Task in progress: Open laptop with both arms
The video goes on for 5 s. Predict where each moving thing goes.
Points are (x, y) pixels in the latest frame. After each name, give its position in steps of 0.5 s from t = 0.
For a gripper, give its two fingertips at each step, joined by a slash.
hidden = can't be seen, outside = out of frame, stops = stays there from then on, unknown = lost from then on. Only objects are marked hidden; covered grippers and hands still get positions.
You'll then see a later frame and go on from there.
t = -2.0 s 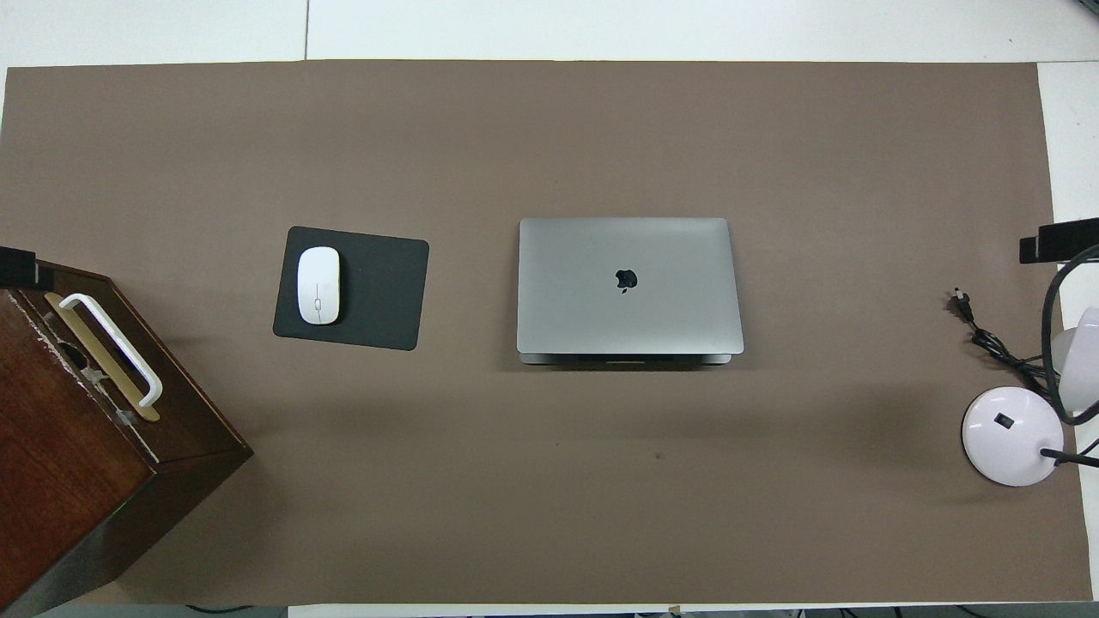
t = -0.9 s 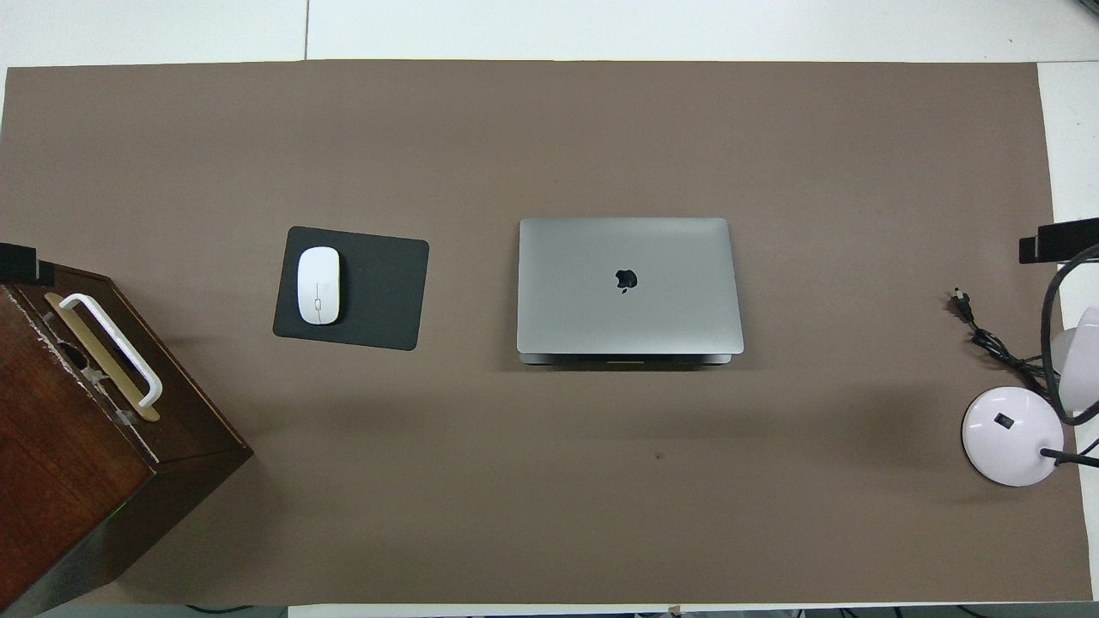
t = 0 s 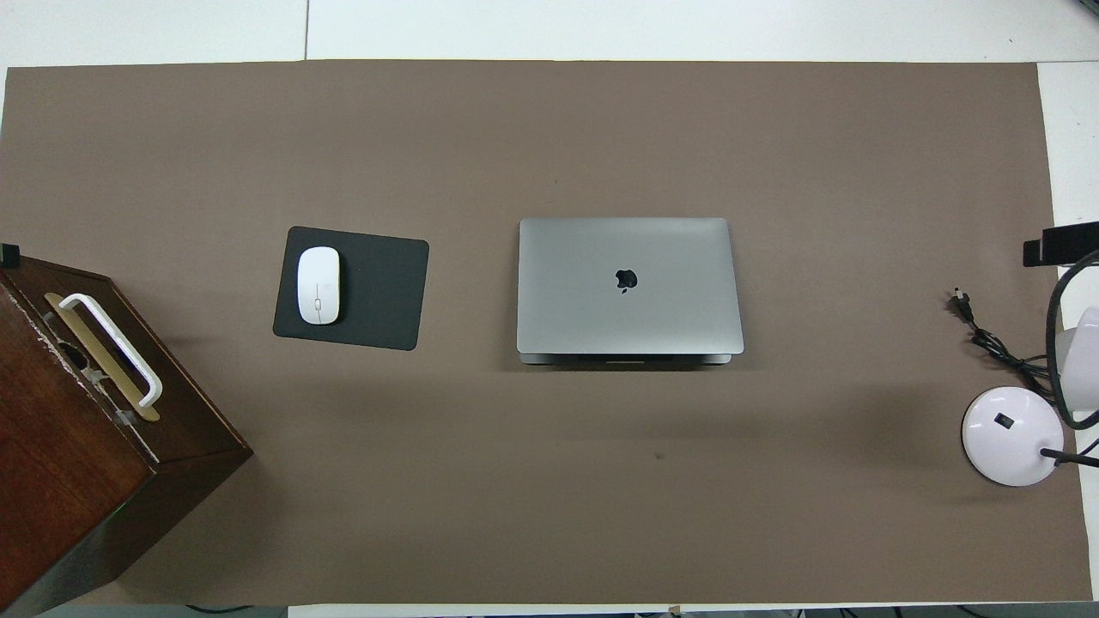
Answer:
robot's left gripper: (5, 255)/(4, 255) (39, 232)/(38, 232) (137, 241)/(136, 241) (236, 251)/(235, 251) (301, 279)/(301, 279) (368, 294)/(368, 294) (416, 314)/(415, 314) (465, 340)/(465, 340) (500, 342)/(500, 341) (517, 343)/(517, 342) (530, 336)/(529, 336)
robot's right gripper: outside/(1033, 252) (1076, 236)/(986, 232) (1004, 236)/(924, 234) (903, 276)/(838, 266) (808, 309)/(761, 288) (696, 354)/(660, 323) (667, 372)/(647, 328) (670, 378)/(644, 338) stops

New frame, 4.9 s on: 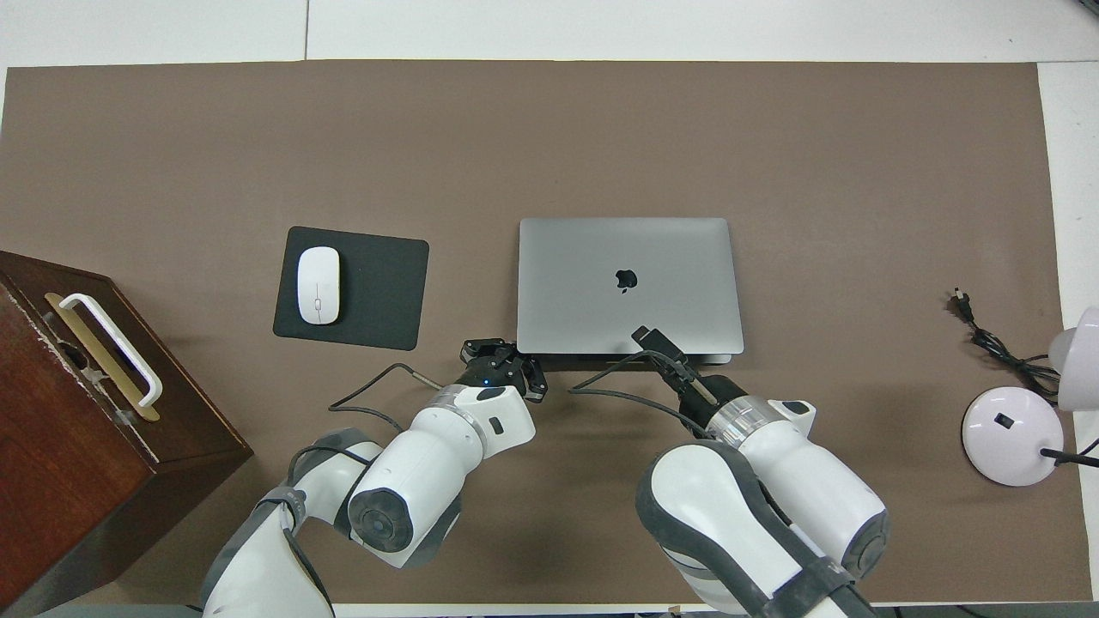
robot's right gripper: (665, 372)/(637, 334) (668, 366)/(640, 327) (668, 352)/(640, 312) (670, 345)/(642, 305) (659, 332)/(632, 291) (652, 306)/(626, 263) (654, 276)/(631, 230) (657, 249)/(637, 200) (657, 229)/(640, 178) (676, 202)/(665, 146) (693, 169)/(688, 109)

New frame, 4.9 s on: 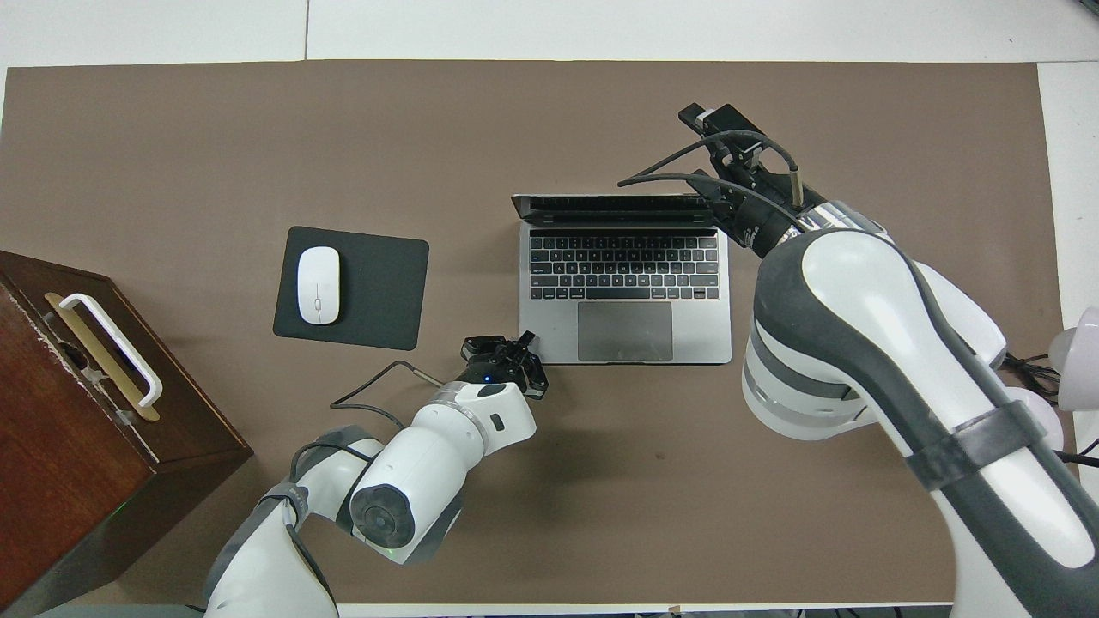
robot's left gripper: (530, 334)/(529, 334) (530, 334)/(529, 334) (529, 334)/(529, 334) (534, 321)/(534, 321) (519, 313)/(518, 313) (488, 305)/(488, 305) (426, 292)/(425, 292) (303, 283)/(302, 283) (195, 289)/(195, 289) (113, 293)/(88, 287) (88, 296)/outside
robot's right gripper: (691, 172)/(685, 113) (693, 163)/(688, 103) (709, 96)/(709, 28) (758, 23)/outside outside (975, 19)/outside (1097, 81)/(1011, 56) outside/(1060, 200) outside/(1007, 242) (1019, 240)/(924, 235) (1042, 256)/(943, 252)

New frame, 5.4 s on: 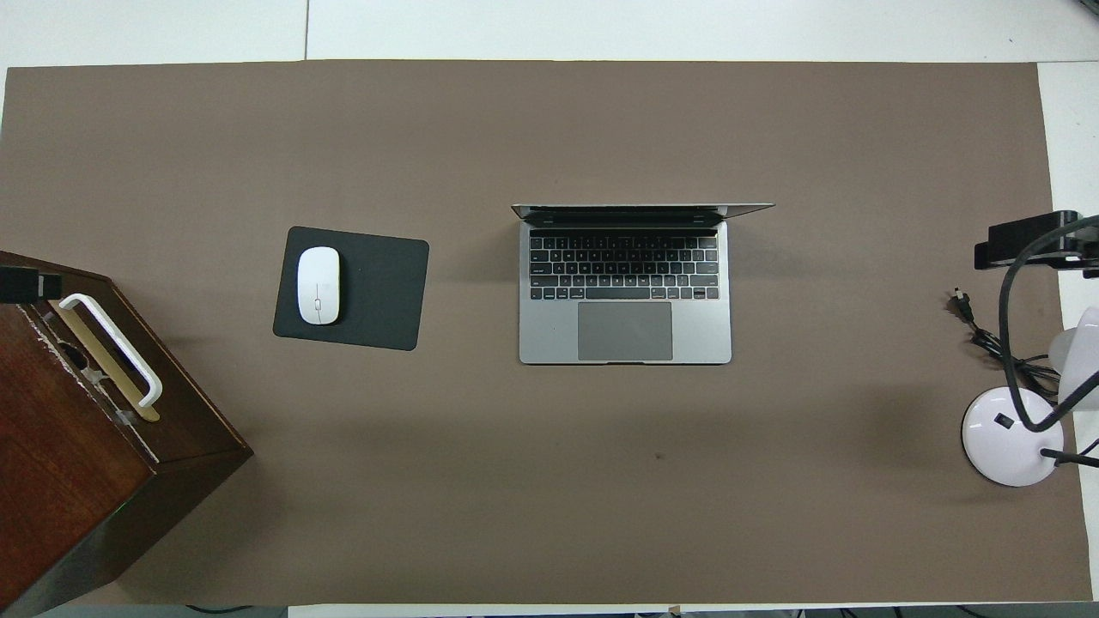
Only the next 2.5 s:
robot's left gripper: (49, 284)/outside (55, 283)/outside (81, 301)/outside (85, 314)/outside stops
robot's right gripper: (1085, 264)/(983, 255) outside/(1008, 254) outside/(1014, 256) stops

